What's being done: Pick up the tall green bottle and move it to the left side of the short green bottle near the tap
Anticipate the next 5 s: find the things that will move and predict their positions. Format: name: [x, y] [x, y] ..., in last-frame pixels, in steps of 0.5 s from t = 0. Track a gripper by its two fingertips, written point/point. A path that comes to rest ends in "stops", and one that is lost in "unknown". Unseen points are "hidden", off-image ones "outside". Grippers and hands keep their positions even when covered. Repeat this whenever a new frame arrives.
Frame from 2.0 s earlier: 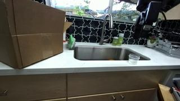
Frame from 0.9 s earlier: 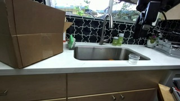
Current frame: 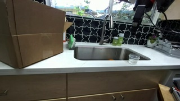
gripper: [133, 36]/[133, 33] [136, 26]/[131, 22] [135, 26]/[130, 22] [132, 28]/[125, 26] [129, 28]/[122, 26] [129, 28]/[123, 26] [129, 30]/[123, 29] [128, 30]/[123, 30] [129, 31]/[123, 31] [128, 33]/[122, 33] [127, 34]/[121, 35]

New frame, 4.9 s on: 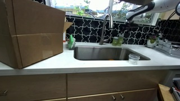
tall green bottle: [120, 40] [120, 40] [120, 40] [120, 40] [121, 40] [123, 40] [125, 40] stops
gripper: [127, 34]/[121, 35] [126, 35]/[121, 35] [125, 36]/[120, 36] [125, 36]/[119, 36] [124, 36]/[120, 36] [126, 36]/[122, 37] [128, 37]/[124, 37] [130, 36]/[124, 36] [130, 31]/[124, 31] [124, 30]/[118, 30] [121, 32]/[116, 32]

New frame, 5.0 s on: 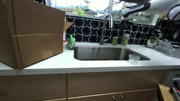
gripper: [121, 32]/[116, 32] [120, 33]/[116, 34] [118, 34]/[117, 35] [118, 35]/[118, 35] [119, 35]/[119, 35] [121, 35]/[121, 35] [124, 32]/[120, 32] [131, 28]/[126, 28] [133, 33]/[128, 33] [131, 35]/[126, 34] [130, 37]/[125, 36]

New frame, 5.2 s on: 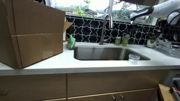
tall green bottle: [125, 40] [126, 40] [127, 38] [129, 31] [128, 28] [122, 31] [116, 35] [114, 38] stops
gripper: [130, 37]/[125, 36] [129, 37]/[126, 37] [130, 35]/[127, 34] [133, 26]/[129, 25] [132, 23]/[128, 23] [125, 27]/[121, 27] [119, 32]/[115, 32] [117, 34]/[113, 34] [117, 35]/[113, 35] [118, 33]/[113, 32] [125, 27]/[118, 26]

